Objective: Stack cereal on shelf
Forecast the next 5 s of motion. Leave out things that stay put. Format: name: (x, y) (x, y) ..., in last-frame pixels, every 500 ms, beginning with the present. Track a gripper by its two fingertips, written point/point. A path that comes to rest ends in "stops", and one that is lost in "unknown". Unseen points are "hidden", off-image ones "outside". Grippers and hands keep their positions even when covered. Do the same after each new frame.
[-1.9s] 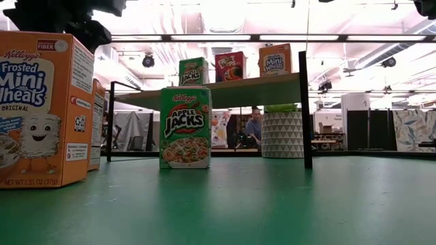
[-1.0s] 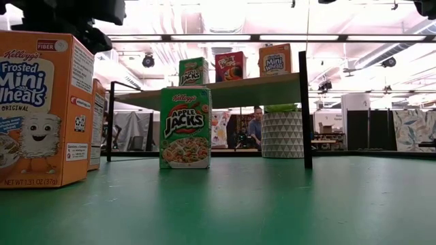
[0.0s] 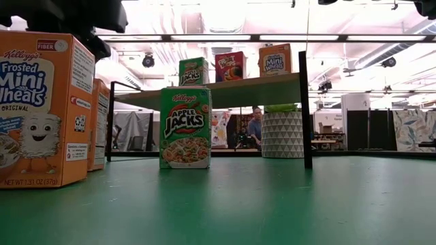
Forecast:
orange Mini Wheats cereal box: (81, 125) (82, 125) (99, 73) (176, 18) (209, 18) (230, 41) (238, 48) (239, 50) (239, 53) stops
left gripper: (71, 91)/(85, 95) (72, 91)/(85, 95) (83, 45)/(95, 50) (158, 0)/(159, 0) (204, 8)/(201, 10) (225, 30)/(221, 32) (234, 38)/(230, 40) (229, 29)/(227, 27) (223, 20)/(224, 14) outside outside

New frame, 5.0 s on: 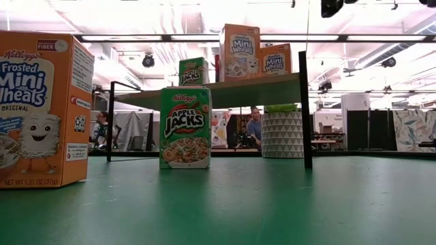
orange Mini Wheats cereal box: (240, 54) (240, 54) (240, 54) (240, 54) (240, 54) (240, 54) (239, 54) (249, 51) (261, 47) (269, 47) (270, 51)
right gripper: outside outside outside outside (238, 29)/(237, 32) (238, 34)/(237, 36) (238, 34)/(238, 37) (247, 31)/(248, 34) (257, 26)/(260, 30) (265, 28)/(269, 31) (265, 35)/(270, 37)

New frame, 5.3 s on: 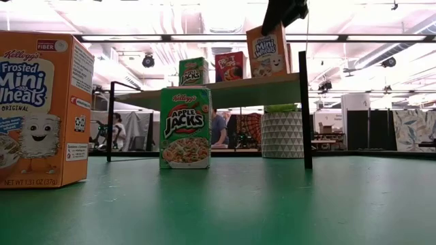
right gripper: (263, 35)/(268, 37) (260, 27)/(266, 31) (258, 19)/(264, 25) (262, 21)/(266, 23) (270, 28)/(273, 28) (269, 22)/(271, 23) outside outside outside (280, 1)/(292, 6) (279, 1)/(292, 7)

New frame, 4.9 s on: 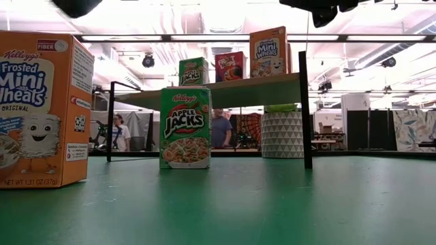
orange Mini Wheats cereal box: (37, 110) (37, 110) (37, 110) (37, 110) (35, 109) (39, 95) (90, 62) (171, 22) (205, 22) (219, 36) (221, 44)
left gripper: outside outside outside (4, 32)/(57, 52) (7, 47)/(49, 61) (17, 39)/(49, 49) outside outside (202, 0)/(202, 3) (210, 12)/(208, 16) (218, 19)/(215, 23)

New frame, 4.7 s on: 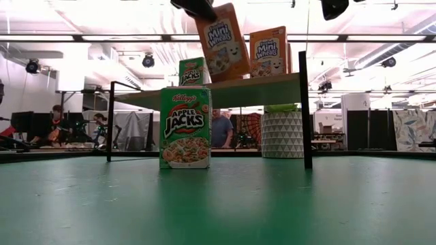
left gripper: (215, 19)/(213, 23) (219, 19)/(216, 23) (223, 19)/(220, 23) (228, 15)/(221, 21) (228, 13)/(219, 19) (228, 14)/(219, 19) (229, 13)/(220, 18) (219, 9)/(212, 10) (198, 7)/(191, 9) (197, 18)/(196, 27) (203, 31)/(204, 42)
right gripper: outside outside outside outside outside outside (235, 1)/(237, 3) (228, 8)/(231, 12) (228, 11)/(232, 15) stops

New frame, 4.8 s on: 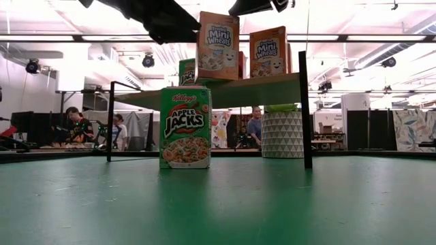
orange Mini Wheats cereal box: (217, 46) (217, 46) (217, 46) (217, 46) (217, 45) (217, 44) (217, 44) (218, 43) (232, 39) (251, 38) (259, 39)
left gripper: (201, 27)/(203, 40) (206, 38)/(205, 45) (209, 44)/(206, 47) (209, 44)/(206, 47) (209, 44)/(206, 47) (210, 43)/(206, 46) (210, 42)/(206, 46) (210, 40)/(206, 44) (206, 30)/(205, 37) (203, 21)/(203, 31) (205, 22)/(205, 31)
right gripper: (228, 12)/(232, 16) outside outside (225, 6)/(229, 11) (222, 15)/(227, 22) (222, 17)/(226, 23) (221, 19)/(225, 24) (222, 19)/(226, 24) (234, 14)/(239, 20) (252, 12)/(257, 17) (260, 14)/(266, 19)

